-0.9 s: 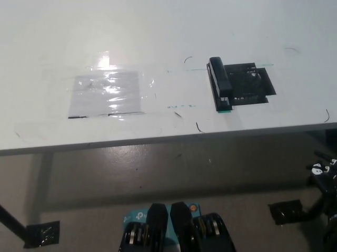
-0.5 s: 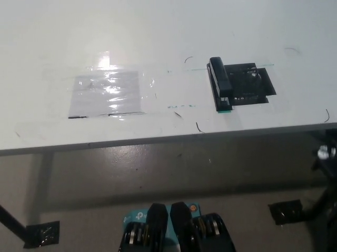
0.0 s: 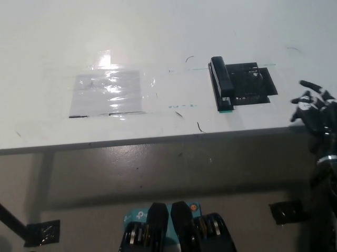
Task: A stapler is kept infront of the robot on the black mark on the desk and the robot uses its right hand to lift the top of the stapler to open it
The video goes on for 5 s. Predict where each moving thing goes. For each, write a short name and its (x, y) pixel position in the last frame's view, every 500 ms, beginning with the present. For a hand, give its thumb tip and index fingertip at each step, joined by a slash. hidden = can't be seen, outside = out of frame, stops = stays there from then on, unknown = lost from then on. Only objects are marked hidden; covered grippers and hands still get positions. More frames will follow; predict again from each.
black stapler: (222, 84) (222, 84) (214, 84) (214, 83) (216, 82) (216, 82) (216, 76) (215, 71) (213, 63) (215, 65) (223, 84)
right robot hand: (299, 108)/(301, 82) (258, 113)/(269, 99) (240, 114)/(245, 102) (226, 107)/(226, 100) (221, 101)/(219, 96) (219, 86)/(217, 81) (215, 59)/(213, 54) (210, 52)/(212, 45) (212, 38)/(213, 32) (213, 27)/(214, 23) (215, 2)/(212, 0)

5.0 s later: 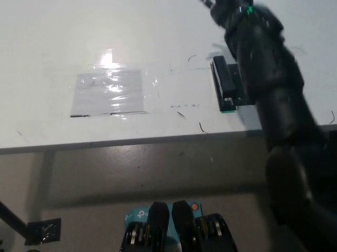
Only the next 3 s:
right robot hand: (215, 2)/(212, 0) (233, 58)/(232, 39) (296, 96)/(296, 65) (319, 164)/(321, 147) (315, 182)/(318, 164) (319, 174)/(322, 155) (321, 169)/(324, 149)
left robot hand: outside (1, 250)/(3, 241) (1, 250)/(3, 241) (2, 249)/(4, 239) (2, 247)/(4, 237) (1, 242)/(3, 232) (1, 238)/(2, 228)

